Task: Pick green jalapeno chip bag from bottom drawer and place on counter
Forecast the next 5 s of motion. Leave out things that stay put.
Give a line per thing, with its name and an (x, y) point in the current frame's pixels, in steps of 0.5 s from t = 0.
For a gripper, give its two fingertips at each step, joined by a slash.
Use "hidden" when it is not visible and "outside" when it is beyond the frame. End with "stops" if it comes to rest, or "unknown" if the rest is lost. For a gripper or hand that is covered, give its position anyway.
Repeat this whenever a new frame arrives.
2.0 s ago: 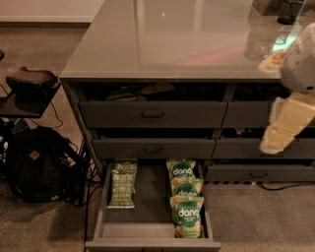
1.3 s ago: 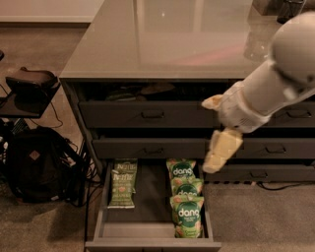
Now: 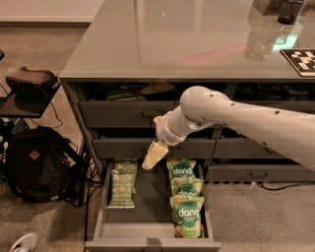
robot gripper with yellow fingers: (146, 168)/(153, 123) (136, 175)/(145, 133) (124, 184)/(134, 144) (114, 192)/(126, 154) (112, 197)/(124, 159) (114, 197)/(124, 162) (114, 200)/(121, 165) (111, 204)/(118, 169) (109, 208)/(114, 174) (113, 211)/(124, 179) (114, 209)/(126, 179)

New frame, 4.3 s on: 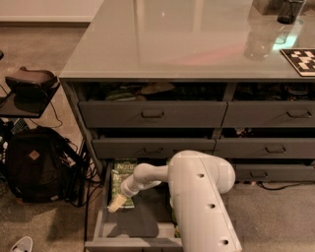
green jalapeno chip bag: (123, 189) (123, 189) (123, 189) (123, 188) (123, 188) (123, 187) (123, 187) (122, 185) (123, 179) (126, 188) (127, 196)
robot gripper with yellow fingers: (111, 211)/(122, 179) (114, 210)/(126, 179) (115, 207)/(125, 178) (113, 206)/(124, 178) (112, 206)/(123, 177) (111, 204)/(122, 178) (111, 201)/(121, 182) (112, 197)/(119, 183) (115, 190)/(122, 178) (121, 199)/(126, 183) (123, 209)/(125, 188)

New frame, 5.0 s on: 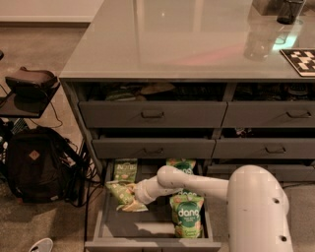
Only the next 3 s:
green jalapeno chip bag: (127, 196) (126, 198) (128, 196) (131, 191) (133, 193) (140, 185) (149, 171)
robot gripper with yellow fingers: (123, 209)/(125, 188) (122, 211)/(125, 189) (124, 210)/(128, 187) (127, 208)/(133, 181) (130, 217)/(136, 184) (137, 212)/(143, 175) (145, 200)/(153, 161)

